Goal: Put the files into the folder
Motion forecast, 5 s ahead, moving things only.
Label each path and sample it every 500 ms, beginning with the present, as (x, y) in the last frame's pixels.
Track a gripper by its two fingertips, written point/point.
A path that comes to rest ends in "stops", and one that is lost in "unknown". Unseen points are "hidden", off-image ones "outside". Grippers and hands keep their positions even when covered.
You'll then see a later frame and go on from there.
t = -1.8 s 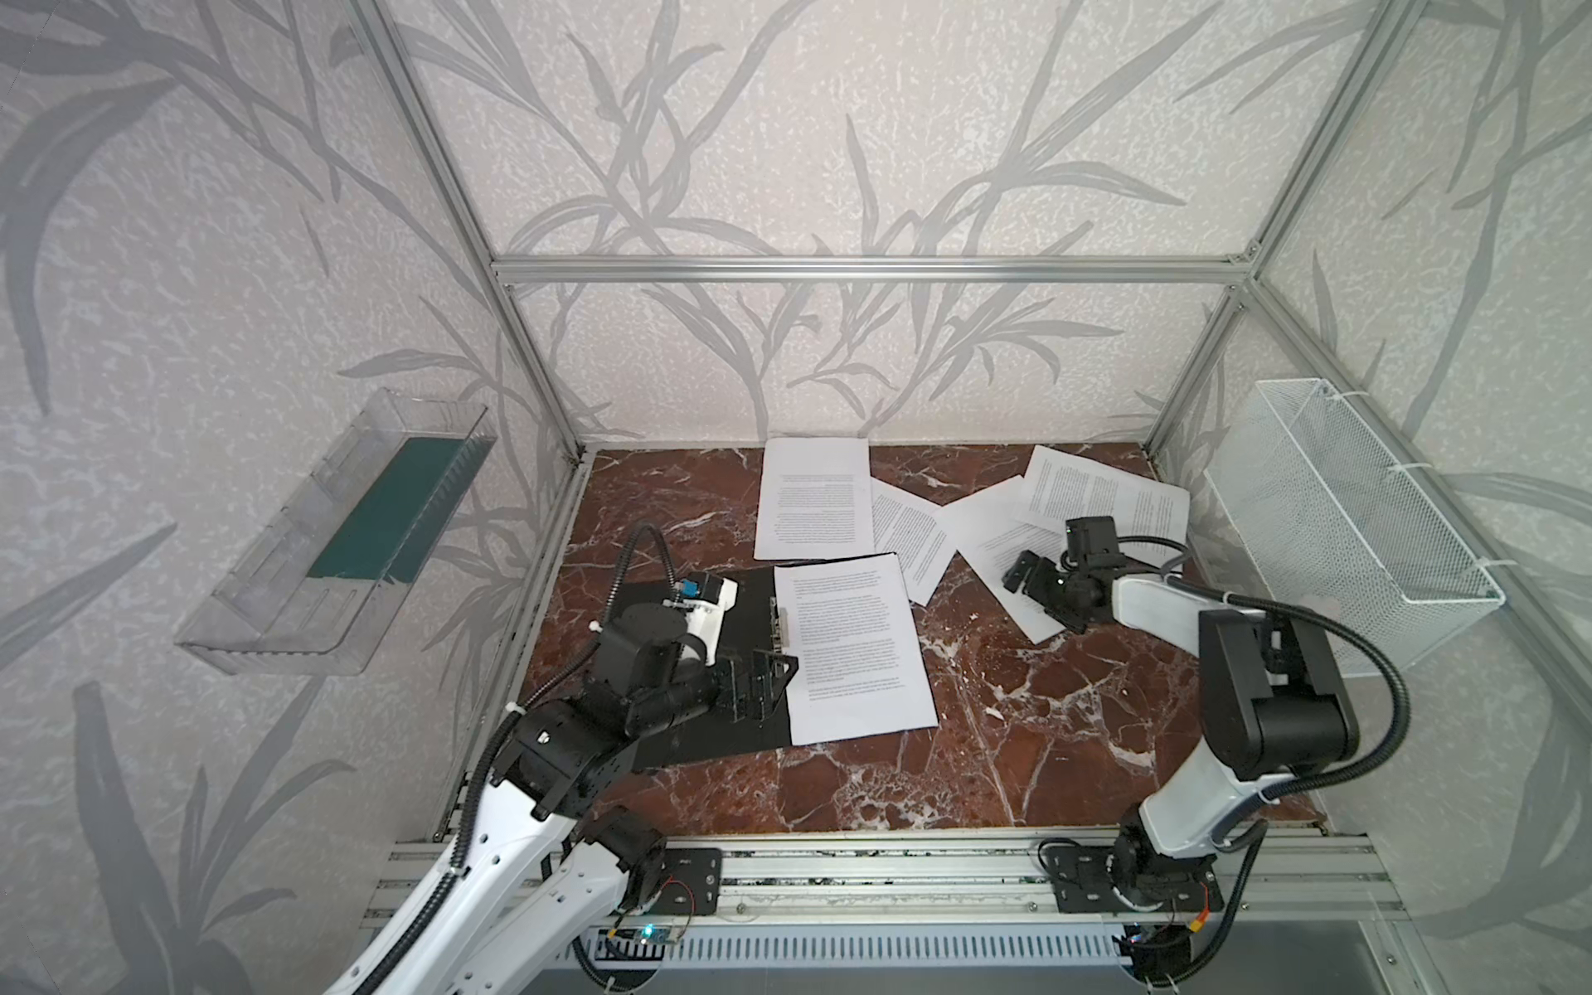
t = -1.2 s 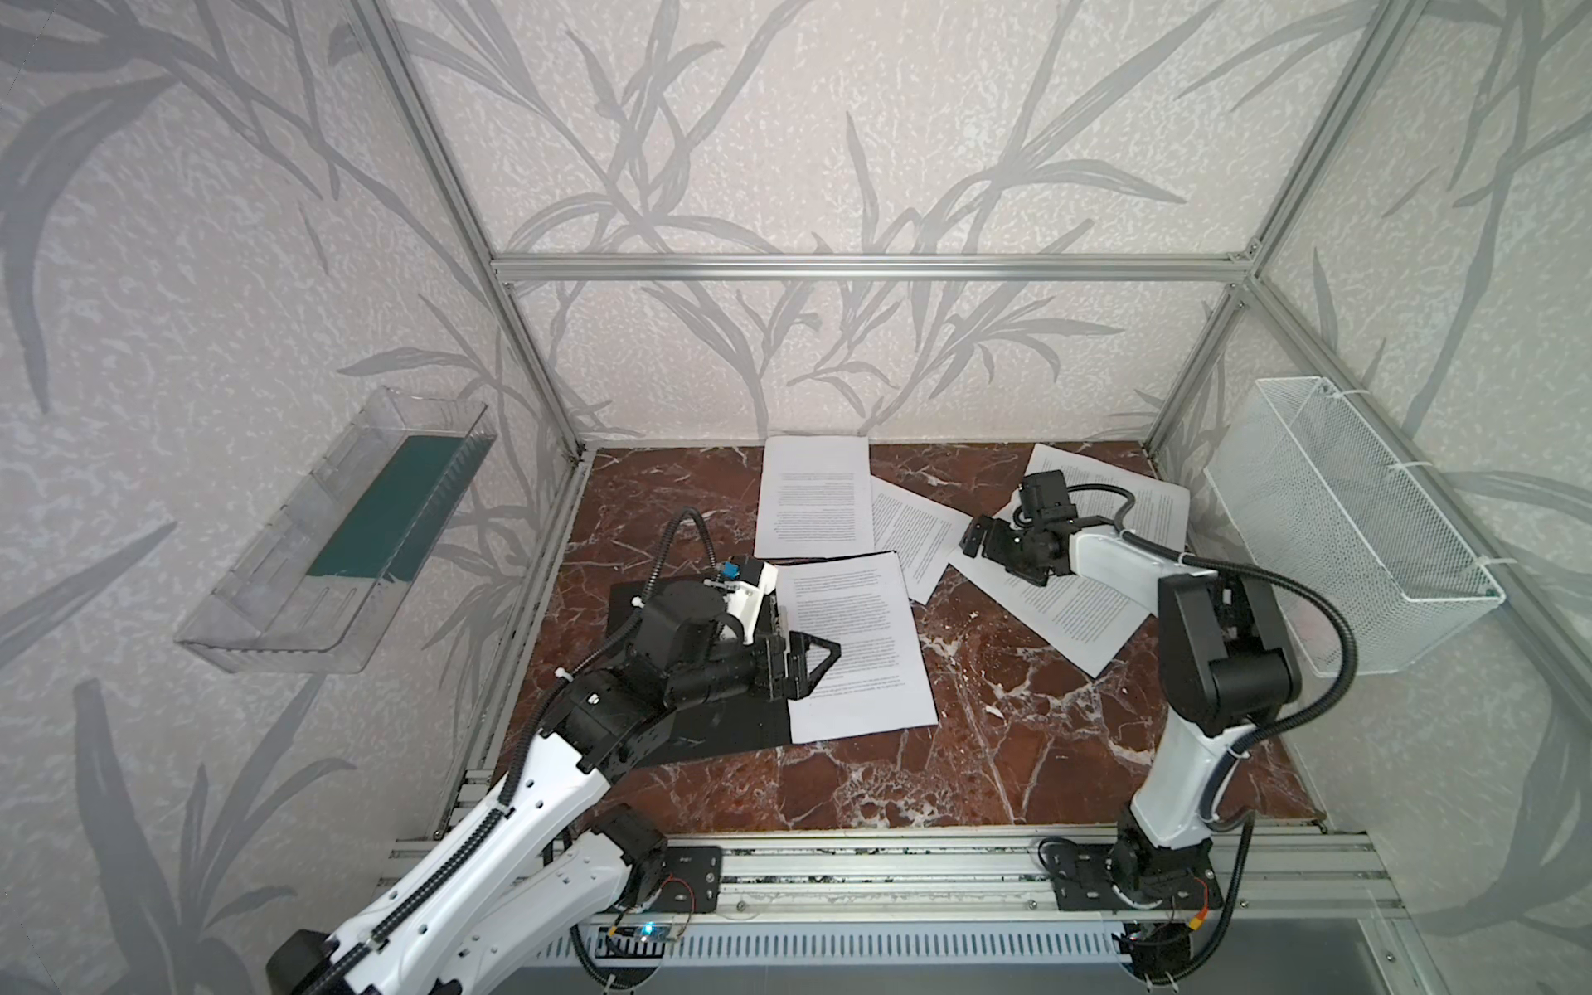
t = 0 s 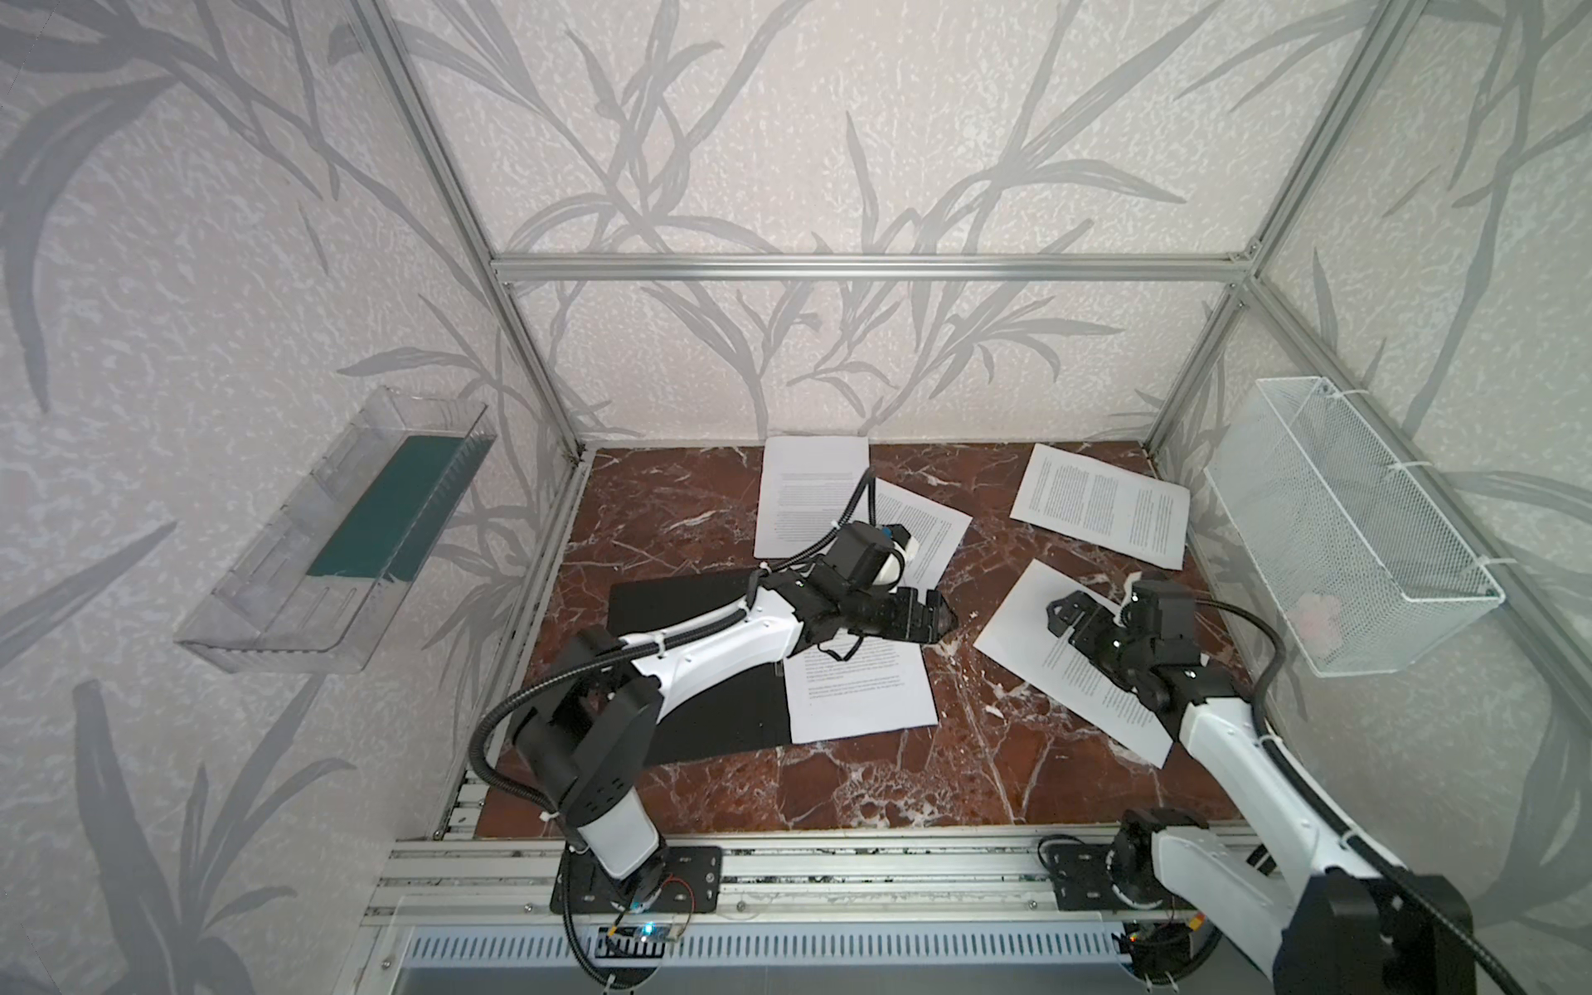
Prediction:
printed white paper sheet: (1082, 657) (1085, 657) (1081, 651) (1056, 625) (1051, 619) (1044, 617) (1043, 612) (1044, 612) (1047, 610) (1052, 599) (1033, 581)
robot's left gripper: (905, 619)/(958, 624) (990, 612)/(1040, 622) (1003, 626)/(1052, 635) (970, 645)/(1020, 655) (995, 618)/(1046, 627) (986, 612)/(1034, 622) (984, 613)/(1033, 624) (983, 613)/(1032, 624) (983, 612)/(1032, 620) (988, 603)/(1039, 608) (904, 582)/(959, 603)
robot's right gripper: (1050, 608)/(1096, 646) (1101, 648)/(1145, 701) (1105, 658)/(1147, 713) (1069, 593)/(1107, 636) (1092, 588)/(1134, 631) (1098, 636)/(1135, 686) (1073, 596)/(1098, 642) (1052, 603)/(1072, 648) (1061, 626)/(1068, 645) (1071, 636)/(1072, 637) (1055, 564)/(1057, 565)

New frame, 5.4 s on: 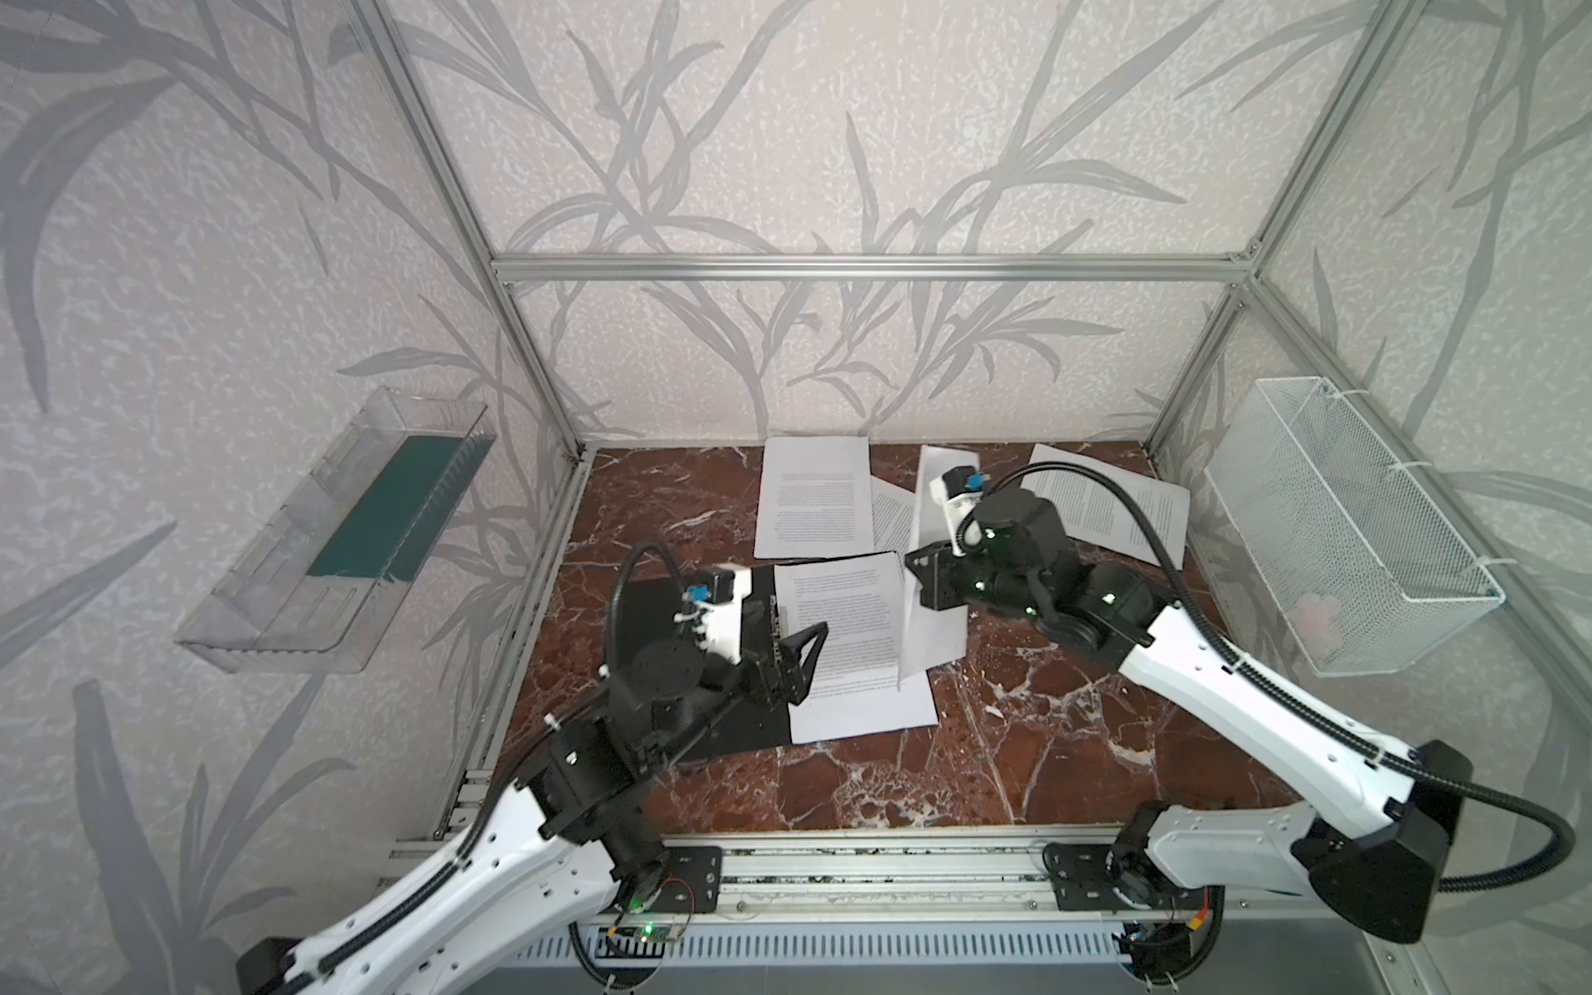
printed white paper sheet: (935, 565) (828, 567) (840, 603) (852, 639) stops
robot's left gripper: (765, 606)/(826, 626) (737, 629)/(798, 652) (729, 628)/(791, 649) (738, 630)/(801, 652) stops
robot's right gripper: (908, 558)/(910, 558) (858, 562)/(860, 562) (901, 596)/(903, 596) (902, 614)/(904, 614) (889, 620)/(891, 619) (885, 616)/(887, 616) (879, 616)/(881, 615) (875, 619)/(877, 618) (873, 620)/(878, 619) (866, 622)/(902, 613) (878, 559)/(918, 559)

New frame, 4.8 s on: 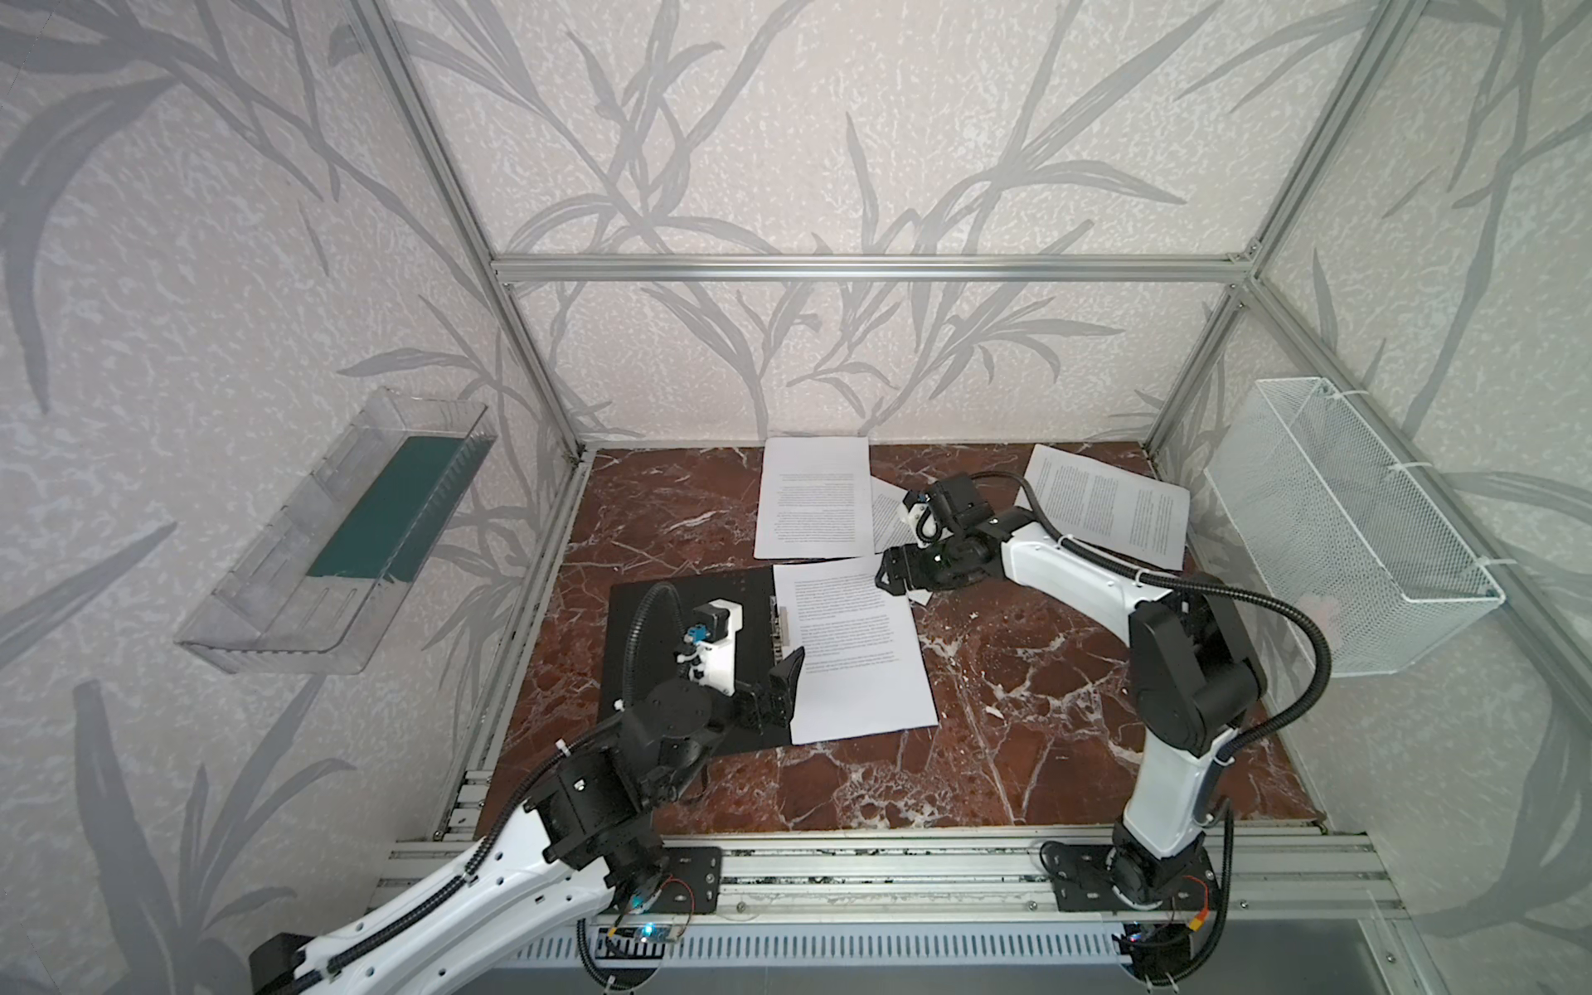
printed white paper sheet: (816, 498) (816, 498) (816, 498) (814, 496) (816, 493) (818, 493) (839, 478) (842, 474) (856, 482) (882, 500) (890, 509)
robot's left gripper: (737, 631)/(803, 651) (754, 592)/(816, 589) (779, 526)/(824, 508) (786, 523)/(827, 506) (790, 518)/(830, 502) (794, 517)/(834, 501) (803, 483)/(839, 461) (779, 481)/(819, 466) (772, 447)/(821, 460) (789, 429)/(829, 474) (835, 475)/(856, 517)
robot's right gripper: (877, 582)/(918, 578) (848, 522)/(883, 526) (859, 513)/(890, 521) (854, 504)/(882, 514) (847, 501)/(870, 512) (848, 498)/(855, 503) (853, 488)/(854, 489) (840, 439)/(842, 438) (889, 489)/(891, 487) (935, 483)/(937, 481) (929, 496)/(930, 494)

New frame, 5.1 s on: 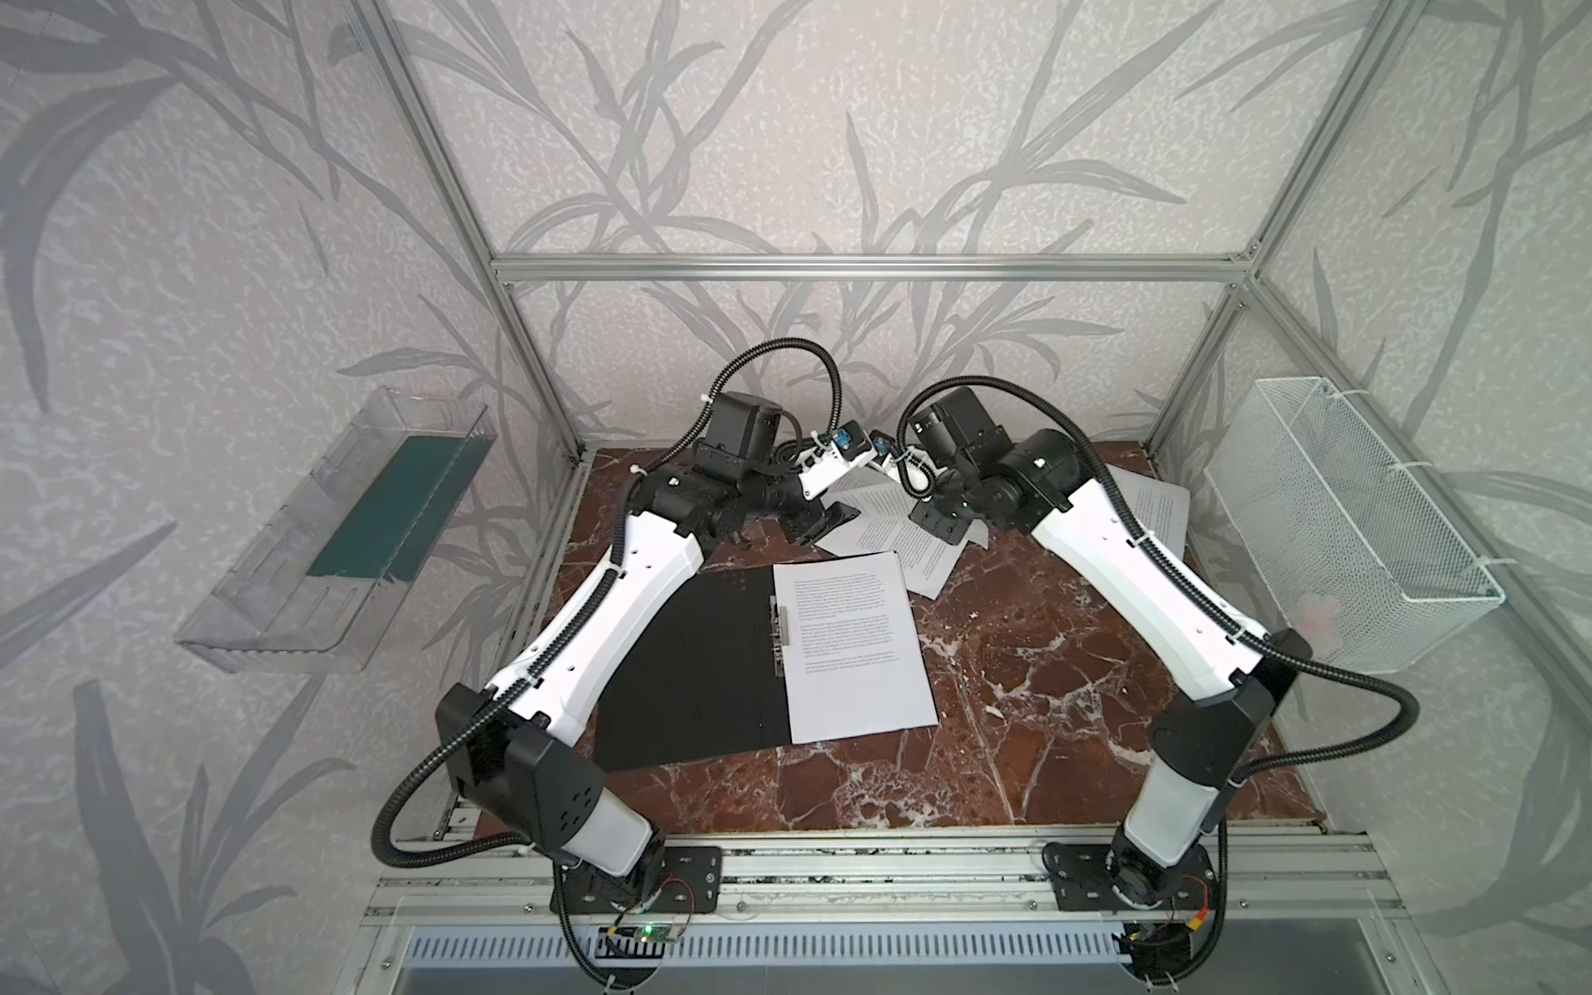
printed white paper sheet: (891, 510) (893, 515) (895, 512) (895, 516) (894, 519) (895, 522) (899, 518) (885, 543) (845, 579) (801, 615) (765, 643)
robot's left gripper: (838, 473)/(858, 514) (849, 481)/(861, 507) (858, 482)/(876, 524) (872, 477)/(883, 503) (876, 476)/(887, 501) (883, 484)/(888, 495) (890, 487)/(890, 489) (870, 527)/(871, 528) (723, 598)/(724, 597) (699, 644)/(700, 643) (697, 651)/(699, 651)
robot's right gripper: (929, 498)/(931, 495) (938, 499)/(939, 497) (943, 501)/(945, 499) (949, 503)/(951, 501) (946, 507)/(948, 505) (944, 512)/(946, 510) (938, 519)/(949, 505) (988, 450)/(1058, 432) (913, 525)/(967, 520) (834, 603)/(882, 596) (795, 624)/(835, 618)

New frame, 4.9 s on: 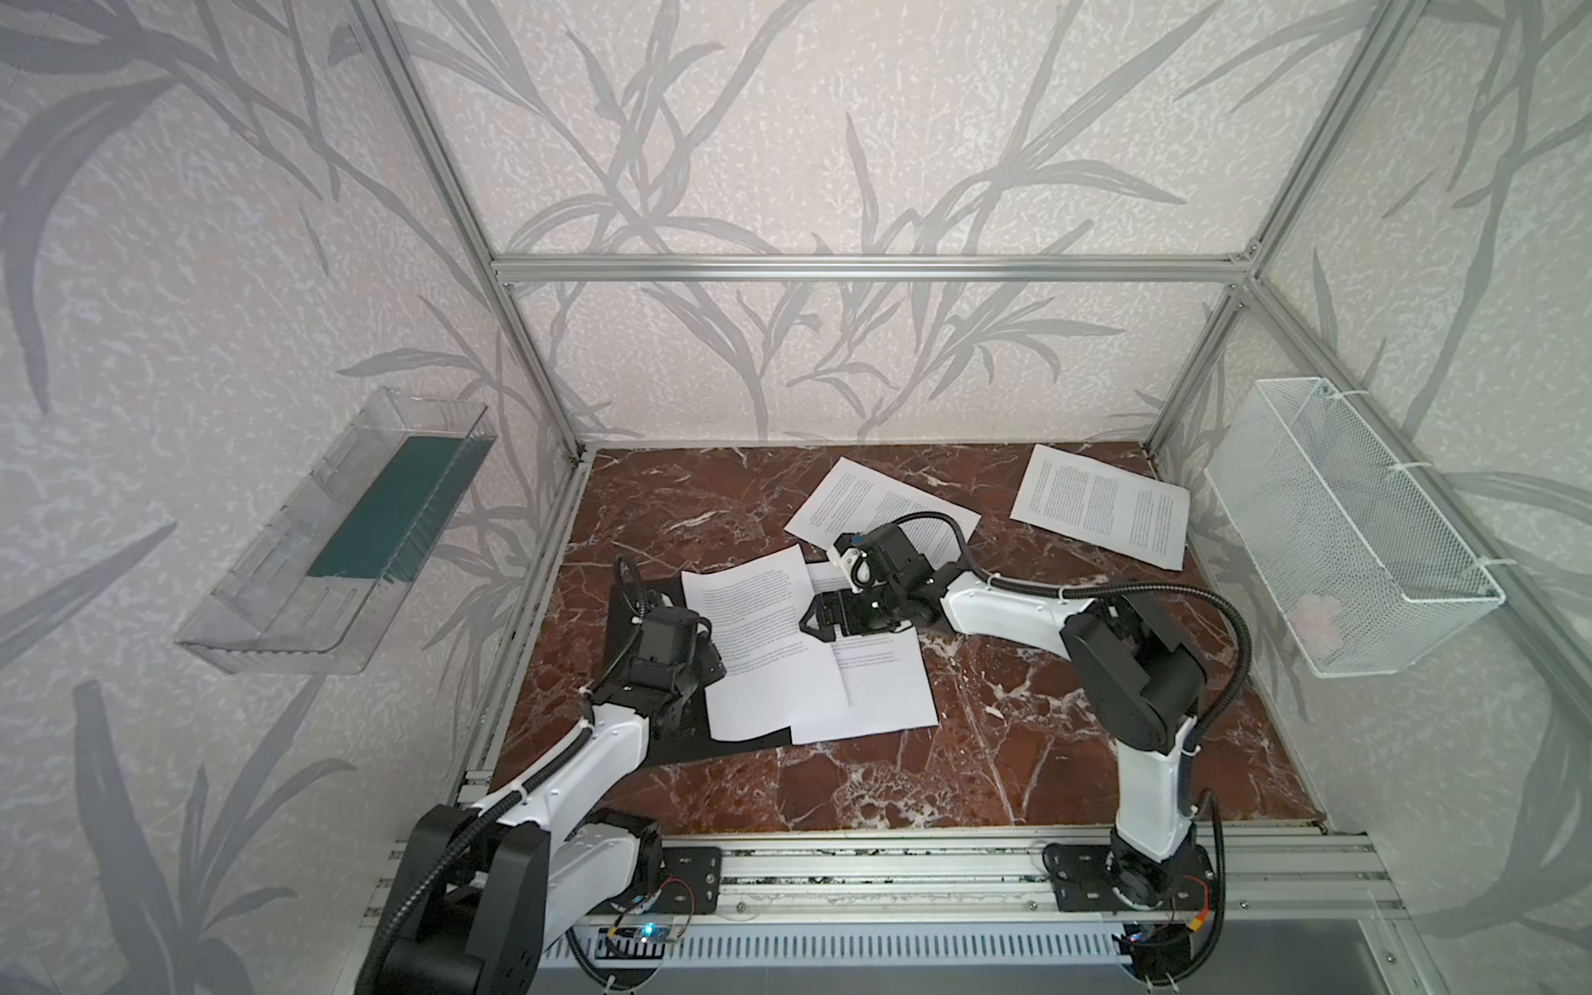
printed white paper sheet: (766, 644) (763, 643) (797, 639) (853, 634) stops
robot's left gripper: (697, 653)/(699, 652) (698, 650)/(699, 649) (681, 638)/(732, 613) (720, 652)/(771, 638) (728, 656)/(781, 646) stops
robot's right gripper: (801, 625)/(844, 619) (788, 622)/(808, 622) (834, 612)/(836, 612) (897, 616)/(899, 616) (898, 619)/(899, 619) (887, 617)/(888, 617) (889, 622)/(890, 622) (889, 623)/(890, 623) (887, 619)/(889, 620) (892, 606)/(921, 613) (922, 580)/(945, 600)

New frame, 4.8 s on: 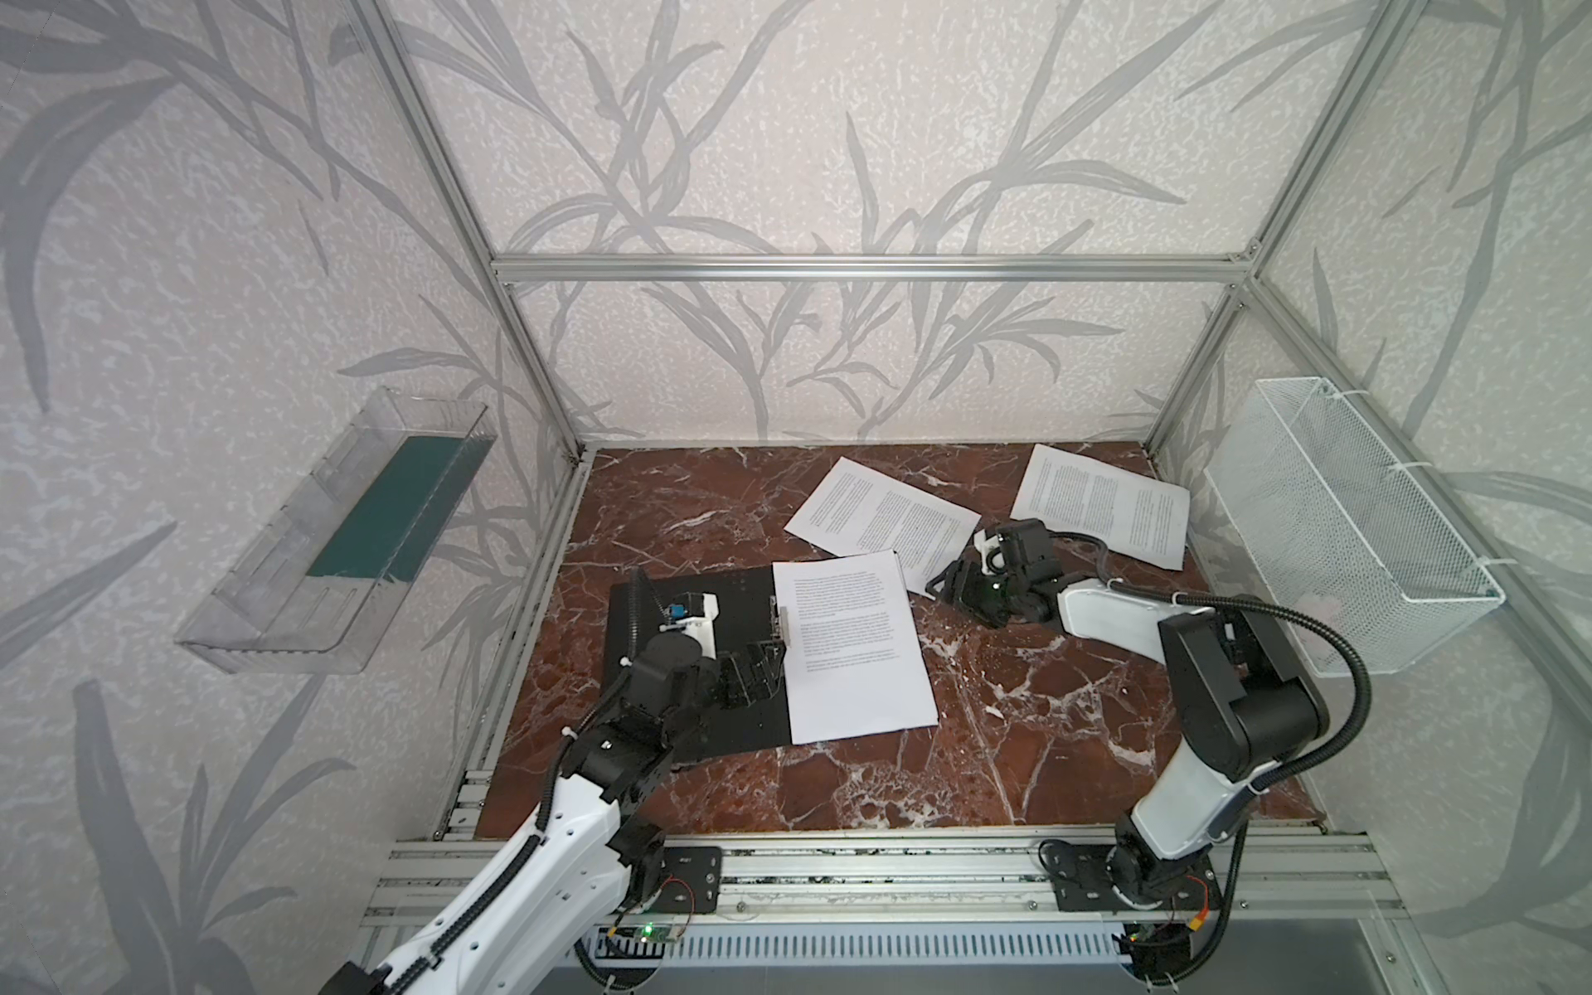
printed white paper sheet: (883, 525) (883, 525) (883, 525) (885, 518) (905, 482) (863, 500) (830, 570) (852, 617) (872, 621) (876, 613) (871, 604)
robot's left gripper: (730, 655)/(782, 646) (730, 654)/(782, 644) (731, 653)/(783, 644) (731, 653)/(783, 644) (730, 651)/(782, 643) (729, 647)/(779, 637) (668, 650)/(722, 632) (649, 664)/(706, 640) (656, 663)/(713, 640) stops
robot's right gripper: (926, 588)/(953, 604) (925, 576)/(941, 600) (920, 571)/(930, 593) (934, 582)/(935, 584) (945, 497)/(947, 498) (866, 451)/(868, 451) (848, 557)/(849, 555) (911, 582)/(913, 581) (952, 594)/(954, 593) (955, 576)/(956, 574) (946, 556)/(947, 554)

